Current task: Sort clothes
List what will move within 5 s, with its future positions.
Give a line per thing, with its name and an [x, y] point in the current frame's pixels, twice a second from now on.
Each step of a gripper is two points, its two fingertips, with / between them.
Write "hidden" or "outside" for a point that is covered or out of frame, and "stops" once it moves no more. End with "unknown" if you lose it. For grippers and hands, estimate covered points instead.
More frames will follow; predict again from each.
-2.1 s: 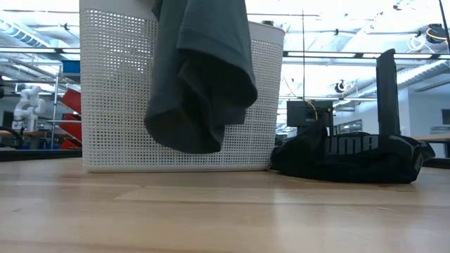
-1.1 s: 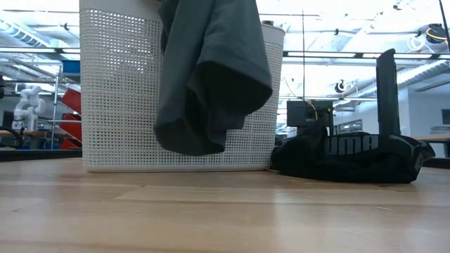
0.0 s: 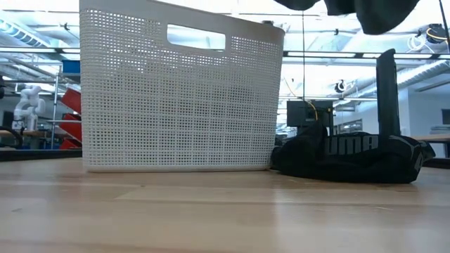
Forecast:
gray Puma boxer briefs: [359, 4] [330, 6] [316, 8] [325, 12] [325, 13] [323, 14] [294, 14] [265, 13] [236, 13] [242, 8] [338, 38]
robot's left gripper: outside outside [240, 2]/outside [252, 13]/outside [257, 5]/outside outside outside outside outside outside outside

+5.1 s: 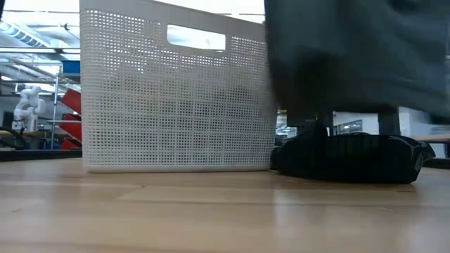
gray Puma boxer briefs: [362, 46] [316, 89] [264, 109] [306, 92] [304, 59] [295, 86] [281, 93] [272, 101] [252, 97] [241, 92] [194, 97]
white laundry basket: [179, 89] [179, 89] hidden [179, 89] [179, 89] [171, 88] [140, 82] [148, 86] [132, 93] [127, 96] [127, 96]
robot's left gripper: outside outside outside outside outside outside outside outside [102, 53]/[102, 52] outside outside

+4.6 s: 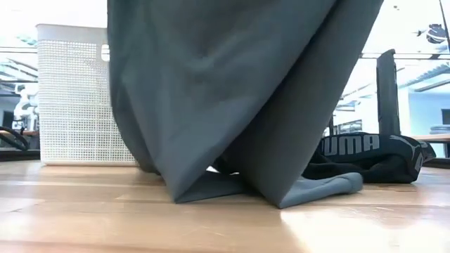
gray Puma boxer briefs: [239, 91] [190, 97] [240, 83] [229, 93] [227, 110] [240, 140] [240, 157] [238, 164] [236, 168] stops
robot's left gripper: outside outside outside outside [21, 48]/[21, 47] [93, 81]/[94, 79] [94, 98]/[96, 94] [98, 81]/[108, 65] outside outside outside
robot's right gripper: outside outside outside outside outside [390, 98]/[390, 98] [373, 120]/[377, 121] [339, 78]/[362, 89] outside/[264, 18] [218, 66]/[235, 96] [220, 158]/[231, 159]

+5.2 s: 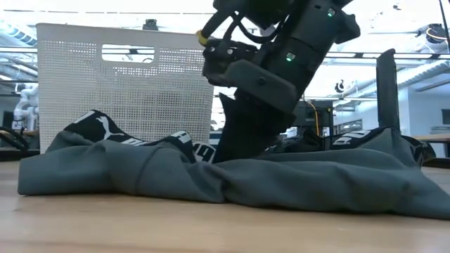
gray Puma boxer briefs: [238, 171] [254, 173] [227, 108] [205, 30] [187, 18] [155, 34] hidden hidden hidden hidden hidden
robot's right gripper: [221, 190]/[235, 181] [244, 206]/[252, 202] [217, 107]/[218, 108] outside outside [172, 9]/[172, 9] [179, 77]/[180, 77] [191, 90]/[191, 90] [177, 65]/[183, 71] [206, 23]/[212, 33] [278, 61]/[285, 67]

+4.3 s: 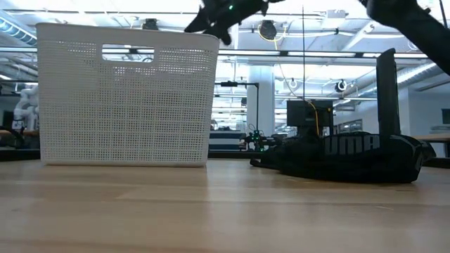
small red garment: hidden hidden hidden hidden hidden hidden hidden [289, 63] [273, 41] [330, 94] [357, 133]
robot's right gripper: [186, 36]/[194, 44] [253, 38]/[258, 47] [309, 95]/[316, 95] [355, 140]/[364, 136] [351, 156]/[363, 153] [359, 170]/[366, 169] [360, 137]/[360, 137] [292, 65]/[292, 65] [245, 25]/[245, 25] [341, 91]/[341, 91] [364, 143]/[371, 143]

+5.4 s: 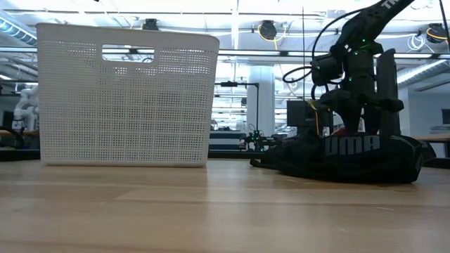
small red garment: [354, 139] [327, 109] [301, 79] [285, 60] hidden hidden hidden hidden [200, 1] [177, 9] hidden
robot's left gripper: outside outside outside outside outside outside outside outside outside [159, 25]/[159, 24] [114, 68]/[114, 68]
robot's right gripper: [355, 141]/[370, 143] [356, 142]/[366, 142] [336, 130]/[336, 130] outside outside outside outside outside outside [269, 18]/[272, 29] [304, 62]/[312, 66]

